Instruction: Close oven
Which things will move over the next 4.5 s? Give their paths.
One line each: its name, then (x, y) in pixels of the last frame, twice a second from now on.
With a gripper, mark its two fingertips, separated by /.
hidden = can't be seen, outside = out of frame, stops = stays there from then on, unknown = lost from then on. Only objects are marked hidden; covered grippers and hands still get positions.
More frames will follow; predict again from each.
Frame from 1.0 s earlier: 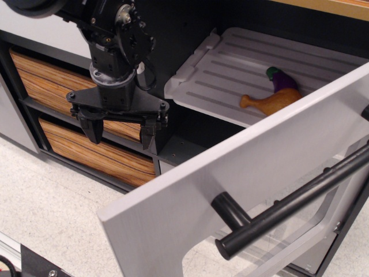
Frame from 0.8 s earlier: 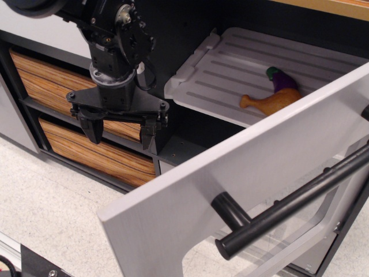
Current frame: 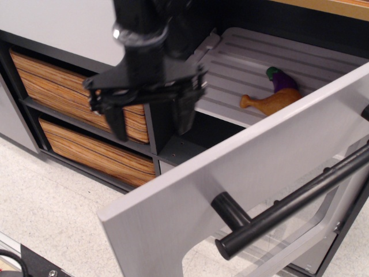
gray oven door with window: (265, 222) (265, 222) (265, 222) (252, 200) (239, 177) (232, 160) (231, 145) (234, 127) (252, 112) (258, 109)
black robot gripper: (123, 140)/(183, 133) (174, 131)/(250, 105) (223, 130)/(311, 94) (216, 124)/(294, 87) (209, 117)/(278, 79) (199, 161)/(265, 132) (196, 199)/(260, 180) (202, 180)/(259, 166) (187, 175)/(242, 165) (200, 165)/(251, 155)

